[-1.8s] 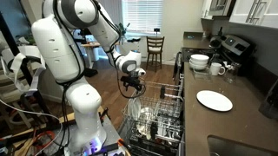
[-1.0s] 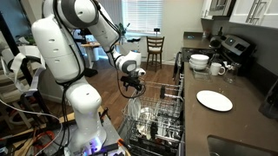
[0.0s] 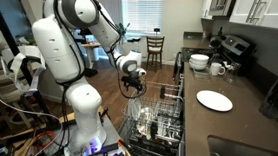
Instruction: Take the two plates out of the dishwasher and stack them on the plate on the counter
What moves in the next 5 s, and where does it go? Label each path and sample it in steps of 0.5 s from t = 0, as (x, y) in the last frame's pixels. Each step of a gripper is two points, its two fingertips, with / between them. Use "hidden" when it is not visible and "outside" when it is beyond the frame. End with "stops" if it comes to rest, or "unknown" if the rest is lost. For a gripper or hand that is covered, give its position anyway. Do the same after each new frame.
white plate: (136, 109) (136, 109) (136, 109) (136, 109) (136, 109) (137, 108) (137, 108) (138, 104) (144, 99) (150, 96) (154, 93)
gripper: (137, 94)/(128, 91) (141, 94)/(131, 92) (141, 98)/(132, 96) (141, 101)/(132, 99) (140, 102)/(134, 100) (138, 102)/(136, 101) (136, 100)/(136, 100) (137, 95)/(136, 95) (143, 89)/(143, 89) (145, 85)/(145, 85) (150, 83)/(149, 83)

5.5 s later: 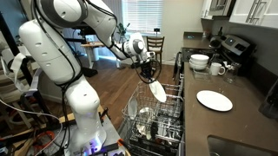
white plate: (158, 91) (160, 90) (164, 89) (169, 86) (170, 86) (171, 88) (175, 87) (181, 86) (187, 85) (190, 85) (192, 87)
gripper: (152, 82)/(151, 82) (153, 82)/(152, 83) (156, 81)/(155, 81) (160, 80)/(159, 80) (161, 80)/(160, 80) (162, 81)/(161, 82) (165, 81)/(164, 81) (170, 80)/(169, 81) (176, 79)/(175, 80) (180, 80)/(180, 80) (180, 81)/(179, 82)

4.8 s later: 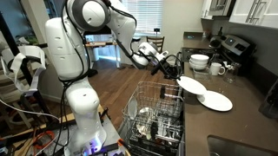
white plate: (192, 85) (192, 90) (198, 91) (203, 92) (208, 94) (211, 96) (211, 96) (212, 97) (212, 97) stops
gripper: (180, 80)/(180, 80) (181, 84)/(180, 85) (186, 85)/(186, 86) (192, 85)/(191, 86) (197, 88)/(196, 88) (197, 89)/(197, 89) (197, 90)/(197, 90) (199, 89)/(198, 90) (201, 90)/(200, 91) (204, 91)/(200, 93) (202, 91)/(198, 93)

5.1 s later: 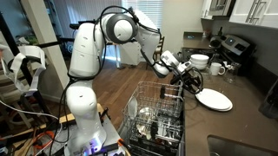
gripper: (202, 91)/(197, 93) (201, 90)/(196, 92) (195, 83)/(189, 86) (185, 80)/(179, 83) (176, 80)/(169, 82) (175, 78)/(165, 81) (163, 80)/(152, 82) (153, 82)/(142, 83) (149, 84)/(139, 84) (148, 88)/(138, 88) (145, 89)/(135, 89)

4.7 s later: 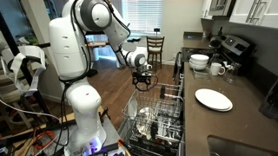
white plate: (132, 108) (132, 108) (132, 108) (132, 108) (132, 108) (132, 108) (133, 108) (133, 109) (133, 107) (134, 102) (140, 98)
gripper: (147, 89)/(137, 89) (143, 90)/(134, 89) (142, 95)/(132, 93) (140, 98)/(131, 96) (139, 99)/(130, 96) (137, 100)/(131, 98) (135, 100)/(132, 99) (134, 100)/(133, 99) (134, 98)/(134, 98) (134, 92)/(134, 91) (140, 87)/(139, 87)

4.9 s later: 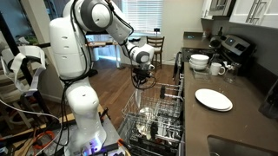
white plate: (138, 98) (147, 97) (153, 96) (159, 95) (161, 94) (161, 94) (161, 91) (162, 89) (169, 87) (175, 87) (180, 88)
gripper: (138, 88)/(137, 87) (144, 88)/(144, 87) (149, 87)/(148, 87) (154, 87)/(153, 87) (156, 86)/(155, 86) (154, 87)/(153, 87) (154, 85)/(153, 85) (154, 82)/(154, 83) (161, 80)/(160, 80) (170, 80)/(170, 80) (170, 81)/(170, 82)

